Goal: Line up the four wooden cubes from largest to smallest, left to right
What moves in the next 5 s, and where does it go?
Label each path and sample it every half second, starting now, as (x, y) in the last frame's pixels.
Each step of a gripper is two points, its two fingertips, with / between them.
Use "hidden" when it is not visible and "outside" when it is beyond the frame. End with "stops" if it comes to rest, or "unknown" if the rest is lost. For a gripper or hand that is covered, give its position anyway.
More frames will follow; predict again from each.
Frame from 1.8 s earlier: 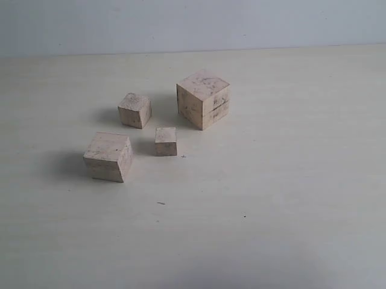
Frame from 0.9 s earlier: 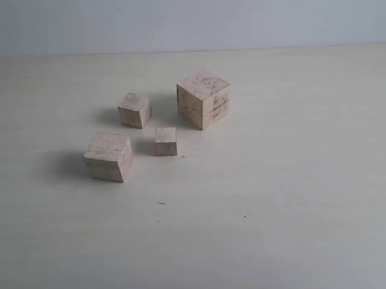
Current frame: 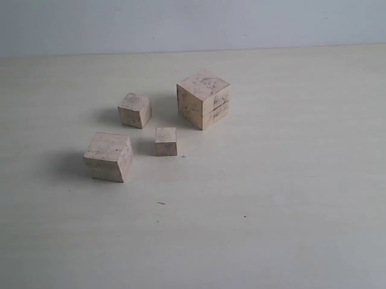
largest wooden cube: (203, 99) (203, 99) (203, 99) (203, 99) (203, 99) (203, 99) (203, 99) (202, 102) (112, 87) (45, 108) (81, 124)
second-largest wooden cube: (109, 157) (109, 157) (109, 157) (109, 157) (109, 157) (109, 157) (109, 157) (109, 157) (109, 157) (109, 157) (134, 149)
smallest wooden cube: (166, 141) (166, 141) (166, 141) (166, 141) (166, 141) (166, 141) (166, 141) (166, 141) (166, 141) (166, 141) (175, 138)
robot's right gripper: outside (274, 85)/(274, 85) (246, 48)/(247, 48) (202, 12)/outside (192, 47)/(234, 28) (187, 62)/(226, 44) (178, 81)/(214, 63) (184, 98)/(211, 84) (120, 28)/(149, 10) (22, 120)/(39, 81) (72, 150)/(80, 114)

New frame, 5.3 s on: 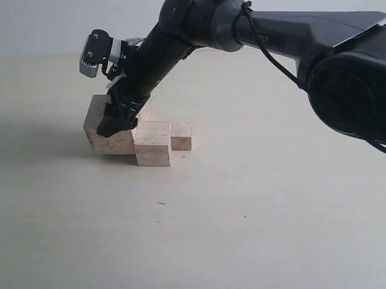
largest wooden cube: (112, 125) (122, 130) (123, 131) (125, 132) stops
second-largest wooden cube: (153, 143) (164, 143) stops
smallest wooden cube: (182, 136) (191, 135) stops
robot's right gripper: (100, 133)/(109, 101) (111, 138)/(118, 106) (112, 139)/(119, 108) (115, 141)/(121, 109) (114, 139)/(121, 107) (100, 86)/(118, 57) (113, 47)/(140, 32) (108, 59)/(141, 54) (101, 47)/(137, 46) (104, 44)/(142, 52) (102, 56)/(141, 65)

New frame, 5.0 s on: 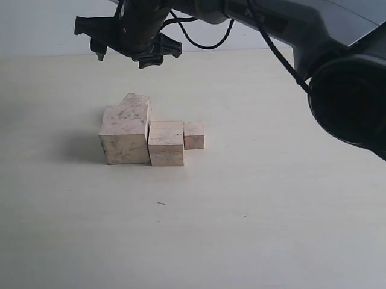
second-smallest wooden cube: (135, 110) (135, 110) (134, 110) (131, 107) (131, 103) (129, 85) (128, 66) (127, 51) hidden hidden hidden
robot's right gripper: (102, 56)/(141, 65) (117, 78)/(151, 86) (116, 92)/(149, 103) (113, 80)/(146, 93) (113, 83)/(146, 90) (114, 96)/(146, 100) (114, 89)/(142, 91) (111, 23)/(140, 15) outside outside outside

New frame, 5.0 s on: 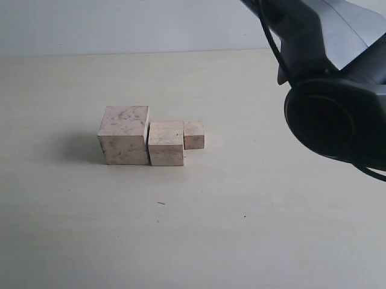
second-smallest wooden cube: hidden hidden hidden hidden (148, 42) (212, 106) (212, 127) (209, 140) (202, 139) (200, 141) (197, 140)
smallest wooden cube: (194, 135) (194, 135) (194, 135) (194, 135) (194, 135) (194, 135) (194, 135) (193, 133) (191, 128) (190, 123) (190, 122)
robot's right gripper: outside outside outside outside (148, 45)/(169, 23) (223, 135)/(222, 107) (218, 162)/(218, 138) (204, 155)/(205, 131) (197, 152)/(199, 130) (195, 150)/(197, 128) (189, 154)/(189, 132)

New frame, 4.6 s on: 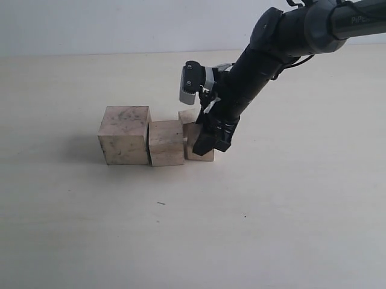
second-largest wooden cube: (166, 143) (164, 142) (162, 141) (161, 140) stops
second-smallest wooden cube: (200, 141) (197, 140) (193, 139) (192, 139) (192, 140) (192, 142) (192, 142) stops
robot's right gripper: (197, 154)/(198, 133) (187, 150)/(188, 128) (186, 148)/(187, 126) (186, 149)/(188, 128) (185, 147)/(190, 124) (212, 140)/(222, 118) (211, 143)/(223, 122) (206, 141)/(220, 121) (202, 86)/(228, 75) (180, 87)/(208, 84) (177, 100)/(203, 99)

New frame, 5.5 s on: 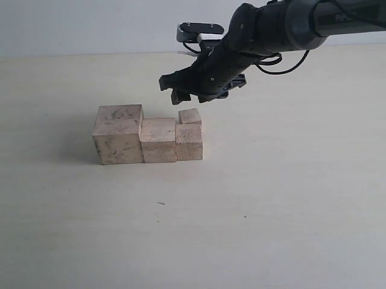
smallest wooden cube: (190, 122) (190, 122) (193, 120) (205, 112) (242, 91) (250, 124) (229, 148) (218, 144) (218, 147) (218, 151) (218, 151)
robot's right gripper: (173, 101)/(200, 100) (174, 106)/(200, 105) (176, 115)/(201, 114) (185, 106)/(206, 101) (234, 87)/(250, 75) (242, 124)/(235, 103) (226, 154)/(219, 136) (215, 150)/(212, 132) (215, 151)/(212, 132) (223, 140)/(224, 120) (243, 153)/(252, 138)

